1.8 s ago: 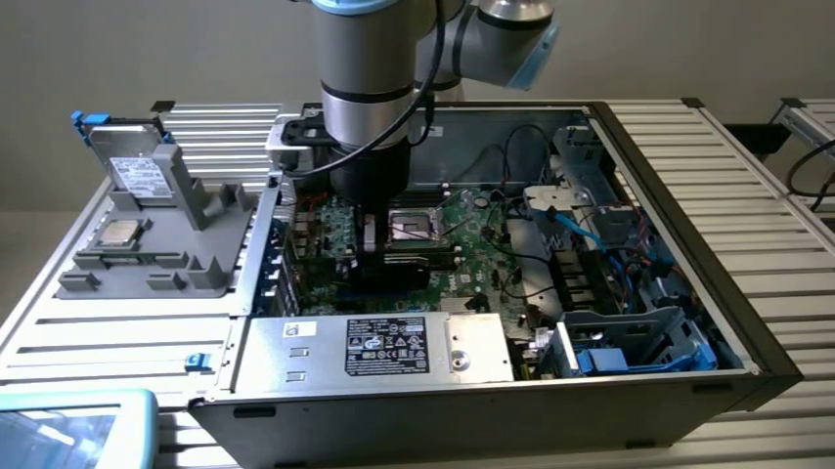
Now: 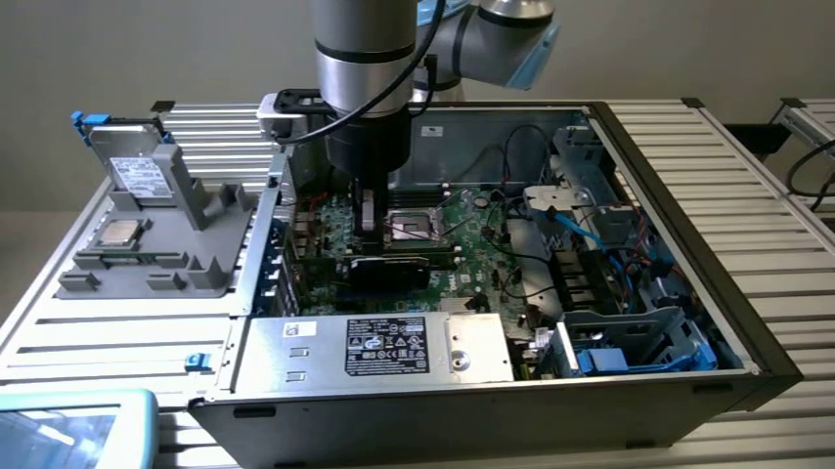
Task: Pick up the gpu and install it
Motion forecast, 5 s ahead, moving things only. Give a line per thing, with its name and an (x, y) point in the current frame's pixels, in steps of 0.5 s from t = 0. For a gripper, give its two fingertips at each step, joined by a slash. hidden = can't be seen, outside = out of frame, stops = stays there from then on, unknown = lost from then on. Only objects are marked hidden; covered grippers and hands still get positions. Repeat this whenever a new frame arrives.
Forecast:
black robot gripper: (368, 253)/(369, 245) (368, 253)/(369, 245) (368, 254)/(369, 246) (350, 255)/(351, 247) (338, 256)/(339, 248) (335, 256)/(336, 249) (331, 257)/(333, 249) (329, 258)/(330, 251) stops

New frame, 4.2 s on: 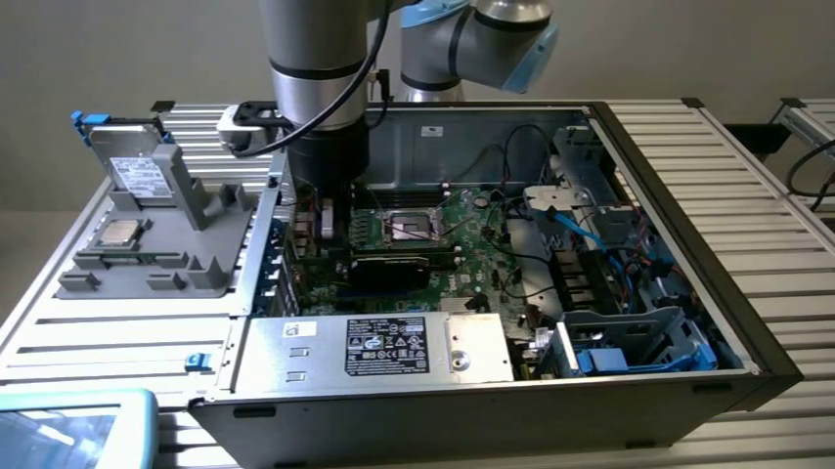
black robot gripper: (330, 262)/(331, 254) (331, 263)/(332, 256) (331, 265)/(332, 257) (333, 264)/(334, 256) (336, 259)/(337, 252) (346, 256)/(347, 249) (368, 256)/(368, 248) (389, 255)/(389, 247) (407, 255)/(407, 247) (408, 259)/(408, 251) (410, 263)/(410, 255)

